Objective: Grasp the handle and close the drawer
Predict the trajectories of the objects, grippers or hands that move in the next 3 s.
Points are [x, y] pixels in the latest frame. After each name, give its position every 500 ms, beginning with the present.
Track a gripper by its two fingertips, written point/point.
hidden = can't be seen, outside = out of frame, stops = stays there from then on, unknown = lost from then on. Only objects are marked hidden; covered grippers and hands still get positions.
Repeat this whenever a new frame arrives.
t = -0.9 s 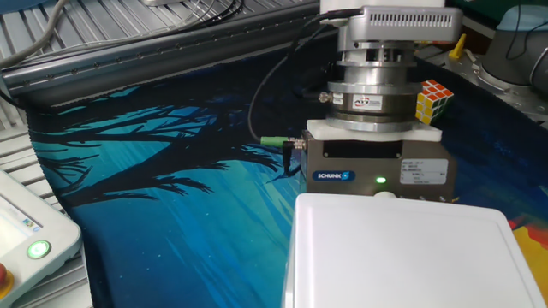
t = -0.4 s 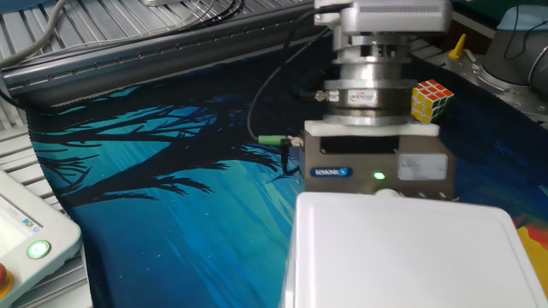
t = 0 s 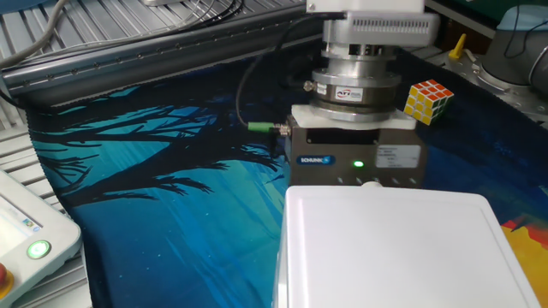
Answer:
Schunk gripper: [297, 222]/[382, 225] [289, 210]/[370, 214] [289, 196]/[369, 197] [293, 169]/[368, 175] [298, 154]/[366, 165] [304, 143]/[362, 158] [307, 137]/[360, 154]

